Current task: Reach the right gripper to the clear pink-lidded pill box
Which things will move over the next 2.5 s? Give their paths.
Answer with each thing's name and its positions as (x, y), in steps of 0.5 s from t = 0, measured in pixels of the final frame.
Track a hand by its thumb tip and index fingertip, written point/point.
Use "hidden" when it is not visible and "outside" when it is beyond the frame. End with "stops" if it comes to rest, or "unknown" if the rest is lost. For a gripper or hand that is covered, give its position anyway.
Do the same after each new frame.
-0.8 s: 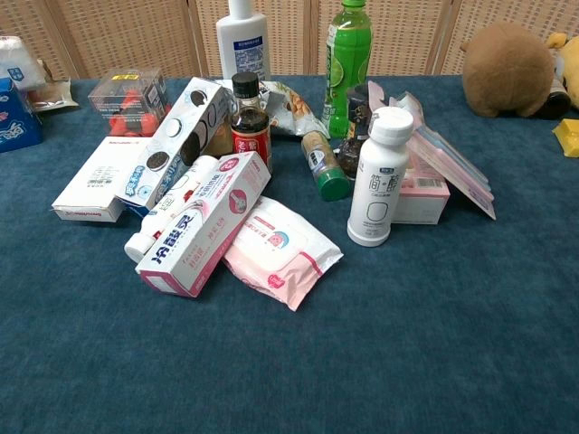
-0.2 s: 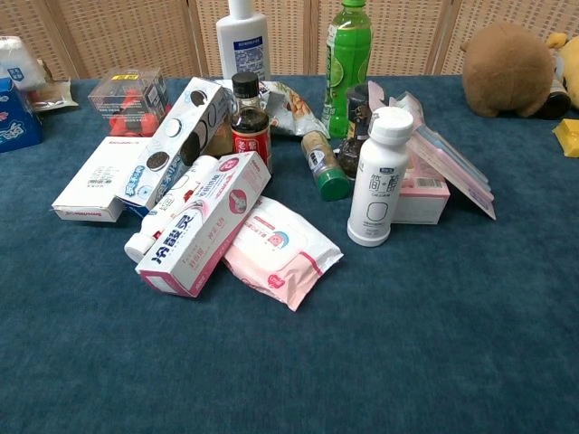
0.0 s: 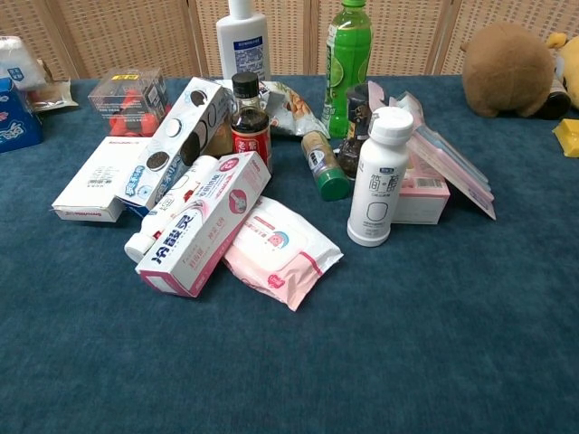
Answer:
five-fingered robot hand: outside (537, 177)/(518, 81) (490, 181)/(475, 93) (455, 183)/(444, 100) (445, 179)/(437, 106) (448, 173)/(438, 114)

